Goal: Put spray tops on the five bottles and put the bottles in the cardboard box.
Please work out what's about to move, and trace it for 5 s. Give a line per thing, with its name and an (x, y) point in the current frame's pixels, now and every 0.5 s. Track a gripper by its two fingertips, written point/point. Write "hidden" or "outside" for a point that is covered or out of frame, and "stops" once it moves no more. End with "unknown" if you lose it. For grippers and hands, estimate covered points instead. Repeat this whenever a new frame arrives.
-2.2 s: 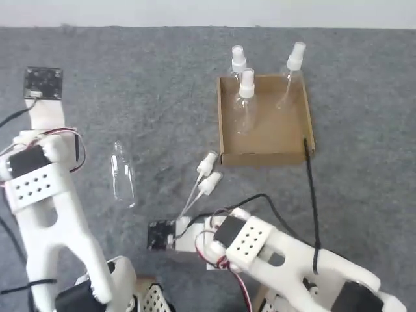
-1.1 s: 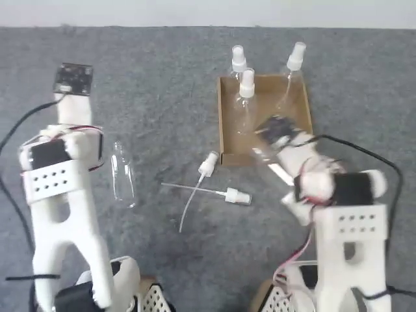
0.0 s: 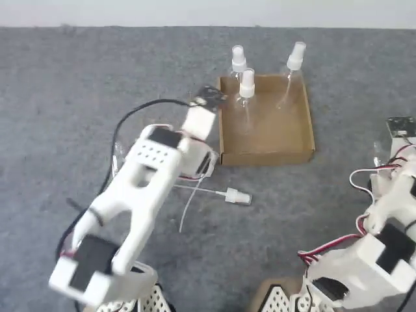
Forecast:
white spray top with tube: (198, 183) (198, 183) (191, 183) (184, 182) (177, 172) (164, 157) (151, 169) (157, 179) (161, 181) (160, 183) (155, 186)
left gripper: (194, 159)/(208, 167) (202, 158)/(215, 166) (190, 159)/(202, 163) (184, 160)/(196, 163) (181, 147)/(192, 151) (164, 130)/(176, 132) (148, 144)/(161, 146) (155, 157)/(167, 159) (160, 161)/(172, 163) (160, 161)/(172, 163) (155, 162)/(167, 165)
right gripper: (373, 189)/(396, 183) (373, 189)/(396, 183) (373, 189)/(396, 183) (373, 189)/(396, 183) (373, 189)/(396, 183) (374, 188)/(397, 183) (371, 178)/(395, 171) (364, 171)/(390, 163) (364, 173)/(390, 165) (364, 173)/(390, 166) (364, 168)/(390, 160)

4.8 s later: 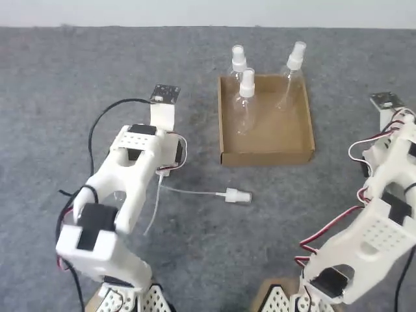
white spray top with tube: (159, 184) (149, 189) (146, 193) (146, 193) (146, 193) (146, 186) (138, 159) (128, 122) (127, 103) (127, 102) (133, 114)
clear plastic bottle: hidden hidden hidden hidden hidden hidden hidden (246, 159) (205, 189) (188, 189) (186, 186)
left gripper: (160, 161)/(172, 164) (147, 164)/(160, 166) (143, 166)/(155, 168) (143, 167)/(155, 169) (143, 167)/(155, 169) (141, 158)/(153, 160) (129, 129)/(145, 129) (104, 89)/(126, 86) (94, 68)/(116, 65) (92, 68)/(112, 62) (102, 80)/(120, 74)
right gripper: (365, 174)/(391, 166) (362, 159)/(388, 151) (361, 162)/(387, 154) (363, 168)/(389, 160) (366, 175)/(391, 166) (366, 143)/(391, 136) (307, 137)/(331, 126) (226, 163)/(250, 147) (184, 190)/(208, 172) (166, 189)/(191, 171) (161, 186)/(187, 168)

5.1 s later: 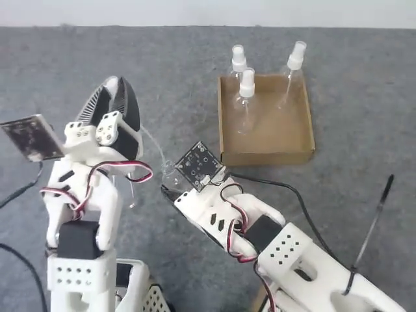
white spray top with tube: (135, 117) (166, 138) (176, 146) (178, 140) (181, 145) (183, 150) (183, 150) (190, 138) (198, 126) (203, 119) (204, 120)
clear plastic bottle: (186, 186) (190, 174) (193, 174) (194, 172) (194, 171) (194, 172) (194, 174) (200, 162) (206, 150) (210, 143) (211, 144)
left gripper: (104, 83)/(122, 77) (149, 115)/(168, 112) (158, 122)/(179, 123) (159, 115)/(185, 116) (141, 103)/(171, 105) (138, 101)/(166, 103) (155, 109)/(176, 111) (157, 125)/(182, 129) (160, 141)/(187, 147) (162, 150)/(191, 158) (162, 151)/(191, 158)
right gripper: (161, 185)/(187, 168) (165, 177)/(188, 153) (172, 176)/(194, 153) (172, 172)/(196, 150) (171, 168)/(197, 149) (171, 168)/(198, 151) (171, 170)/(198, 154) (178, 156)/(206, 141) (184, 142)/(214, 128) (189, 134)/(220, 121) (190, 135)/(221, 122)

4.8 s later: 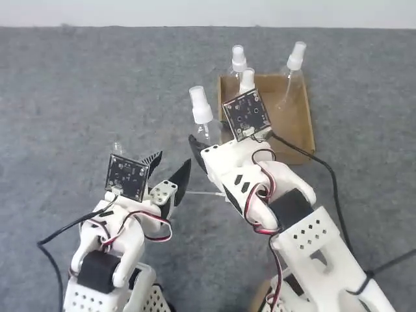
white spray top with tube: (204, 120) (204, 120) (204, 120) (223, 115) (242, 109) (262, 102) (284, 91) (297, 86) (296, 89) stops
clear plastic bottle: (211, 144) (211, 144) (211, 144) (228, 137) (244, 130) (262, 121) (281, 110) (292, 104) (291, 106) stops
left gripper: (162, 151)/(191, 158) (162, 151)/(191, 158) (166, 152)/(207, 172) (167, 152)/(210, 171) (168, 152)/(212, 170) (164, 150)/(200, 165) (151, 147)/(167, 153) (143, 145)/(148, 146) stops
right gripper: (190, 135)/(221, 122) (190, 135)/(221, 122) (190, 135)/(221, 122) (206, 127)/(239, 116) (222, 120)/(257, 110) (242, 110)/(275, 104) (265, 97)/(294, 98) (279, 90)/(305, 94) stops

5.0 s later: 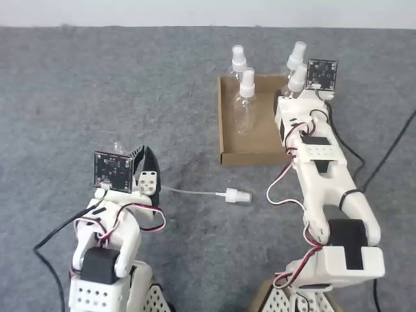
left gripper: (143, 145)/(148, 146) (143, 145)/(148, 146) (143, 145)/(148, 146) (143, 145)/(148, 146) (143, 145)/(148, 146) (143, 145)/(148, 146) (143, 145)/(148, 146) (143, 145)/(148, 146) (142, 144)/(146, 146) (130, 143)/(135, 144) (100, 148)/(107, 148)
right gripper: (278, 91)/(303, 96) (277, 90)/(302, 96) (277, 90)/(302, 96) (277, 90)/(302, 96) (279, 90)/(305, 97) (281, 90)/(309, 98) (282, 90)/(310, 98) (283, 89)/(312, 98) (282, 91)/(312, 97) (255, 121)/(284, 116) (201, 169)/(222, 158)

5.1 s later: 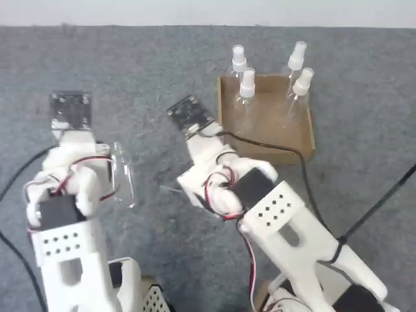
clear plastic bottle: (123, 176) (123, 176) (123, 176) (123, 176) (123, 176) (123, 176) (130, 176) (60, 170) hidden hidden (13, 168)
left gripper: (93, 150)/(100, 150) (63, 165)/(70, 164) (32, 181)/(40, 179) (60, 170)/(70, 169) (104, 168)/(130, 172) (109, 170)/(138, 173) (122, 173)/(144, 177) (138, 174)/(149, 177) (46, 158)/(69, 158) (17, 163)/(29, 160) (0, 164)/(13, 160)
right gripper: (189, 179)/(208, 167) (172, 186)/(189, 175) (154, 192)/(170, 184) (159, 208)/(175, 200) (263, 200)/(280, 196) (332, 209)/(348, 207) (344, 217)/(361, 214) (359, 212)/(376, 211) (357, 212)/(373, 211) (343, 210)/(360, 208) (336, 209)/(352, 206)

